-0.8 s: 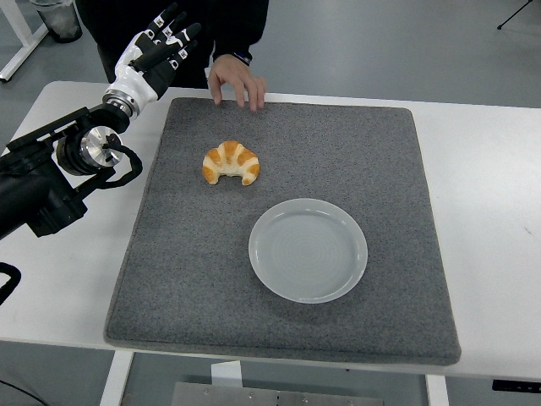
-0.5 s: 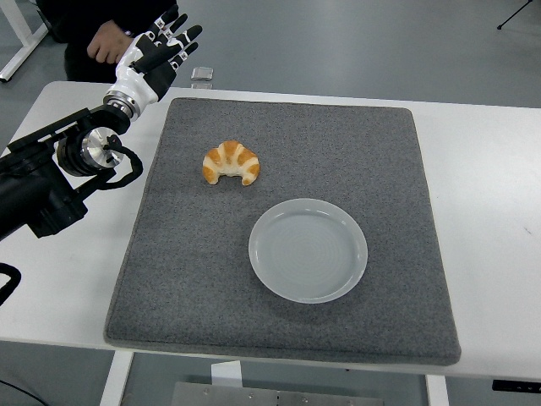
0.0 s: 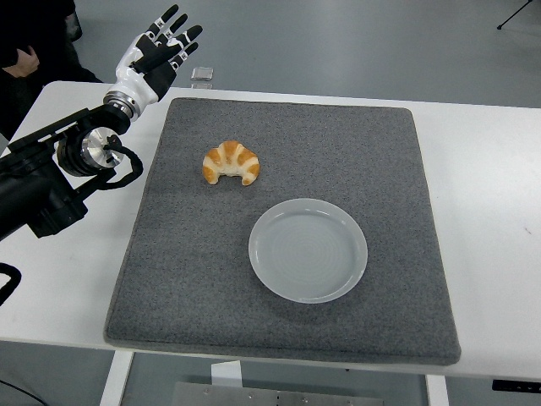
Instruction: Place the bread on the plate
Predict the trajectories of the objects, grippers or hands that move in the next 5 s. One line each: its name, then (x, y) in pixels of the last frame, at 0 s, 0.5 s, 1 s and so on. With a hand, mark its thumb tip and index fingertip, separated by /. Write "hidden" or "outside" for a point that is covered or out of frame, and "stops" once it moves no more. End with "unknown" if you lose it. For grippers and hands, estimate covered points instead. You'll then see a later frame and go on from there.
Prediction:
croissant bread: (231, 162) (231, 162) (231, 162) (231, 162) (231, 162) (231, 162) (231, 162) (231, 162) (233, 155) (235, 135) (192, 38)
black and white robot hand: (200, 28)/(177, 7) (201, 28)/(177, 6) (210, 25)/(185, 2) (243, 70)/(234, 25) (247, 137)/(271, 70) (236, 162)/(260, 101) (234, 182)/(256, 124) (240, 185)/(258, 137) (242, 169)/(255, 145) (245, 148)/(255, 124) (204, 56)/(216, 26)

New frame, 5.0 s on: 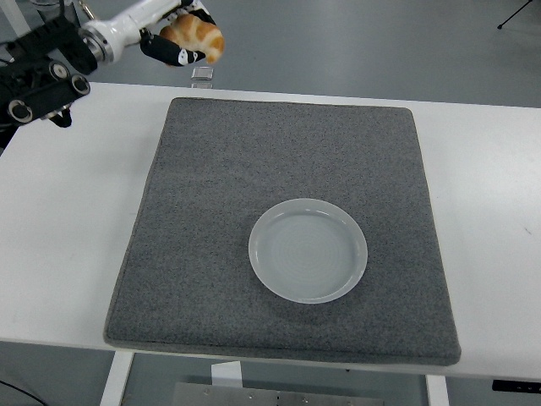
croissant bread: (192, 38) (316, 40) (339, 167) (321, 232) (311, 247) (308, 252) (309, 251) (310, 248) (307, 250) stops
black and white robot hand: (204, 56)/(216, 26) (322, 65)/(352, 35) (342, 187)/(378, 169) (322, 249)/(356, 234) (313, 263)/(344, 247) (311, 269)/(341, 251) (311, 270)/(348, 242) (315, 254)/(362, 198) (326, 174)/(355, 101) (305, 59)/(302, 19) (259, 8)/(241, 2)

